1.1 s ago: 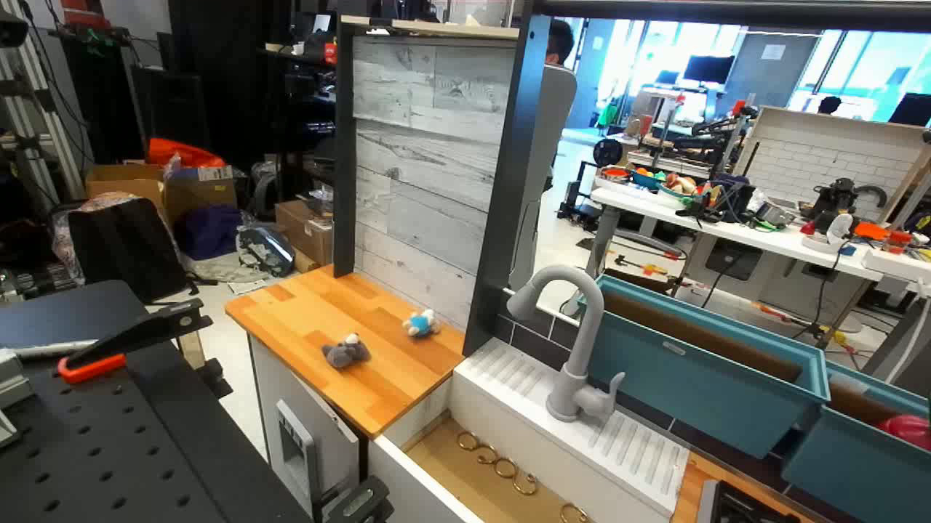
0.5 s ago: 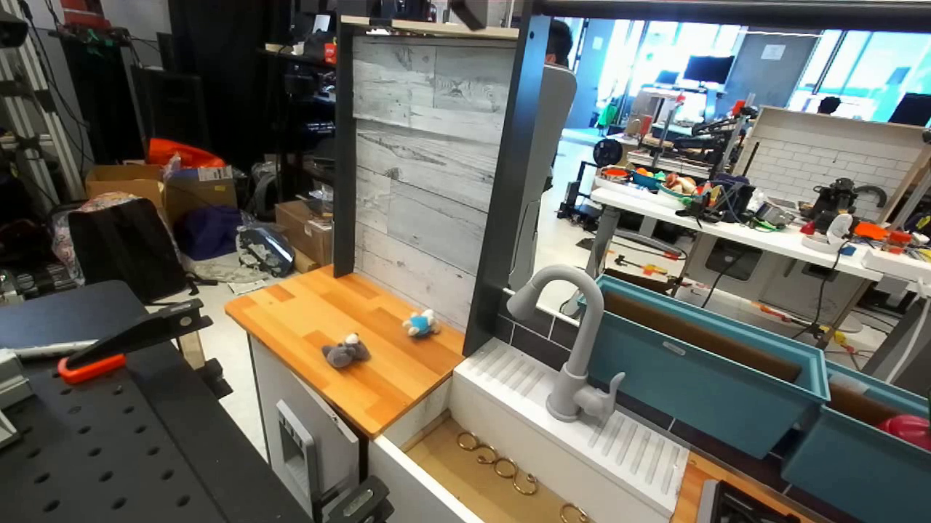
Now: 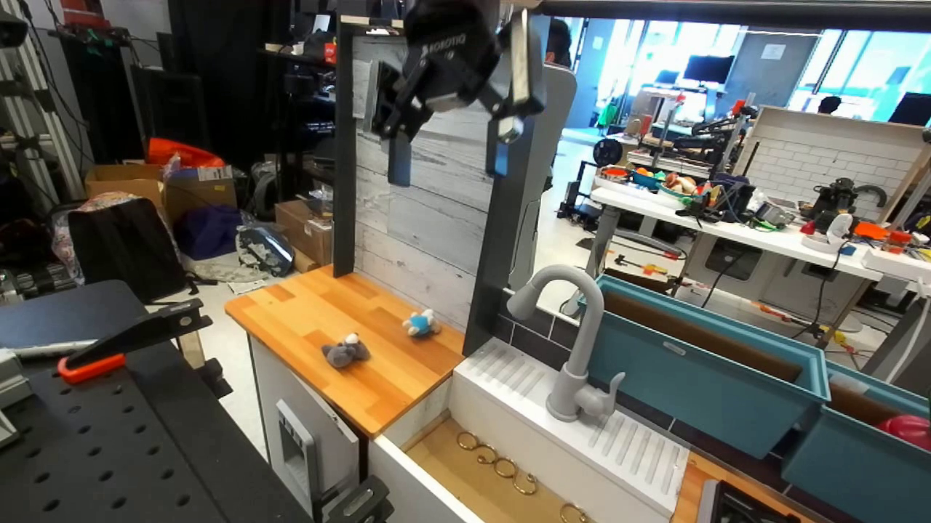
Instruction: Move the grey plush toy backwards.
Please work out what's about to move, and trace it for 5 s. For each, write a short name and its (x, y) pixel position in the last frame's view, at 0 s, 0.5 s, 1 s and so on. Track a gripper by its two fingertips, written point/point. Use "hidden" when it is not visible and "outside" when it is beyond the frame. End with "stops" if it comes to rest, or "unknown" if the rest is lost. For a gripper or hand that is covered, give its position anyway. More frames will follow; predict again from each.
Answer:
grey plush toy: (346, 352) (346, 352) (346, 352) (346, 352) (346, 352) (348, 351) (353, 351) (345, 338) (339, 320) (336, 307) (339, 306)
gripper: (499, 172)/(407, 182) (436, 275)/(377, 274) (424, 298)/(371, 305) (406, 303)/(357, 309) (385, 329)/(332, 326) (376, 353)/(322, 348) (369, 350)/(343, 348) (357, 343)/(350, 342) (341, 299)/(334, 299) (343, 292)/(337, 292) (349, 305)/(343, 305)

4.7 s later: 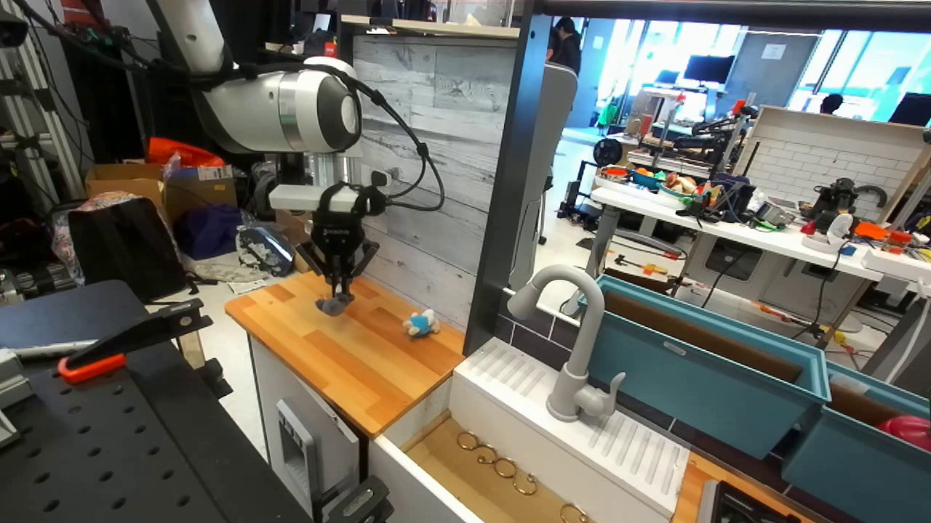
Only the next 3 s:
grey plush toy: (335, 302) (341, 308) (346, 309) stops
gripper: (345, 298)/(339, 298) (351, 305)/(345, 305) (364, 298)/(343, 298) (378, 291)/(331, 293) (383, 284)/(335, 285) (382, 281)/(338, 277) (375, 317)/(332, 306)

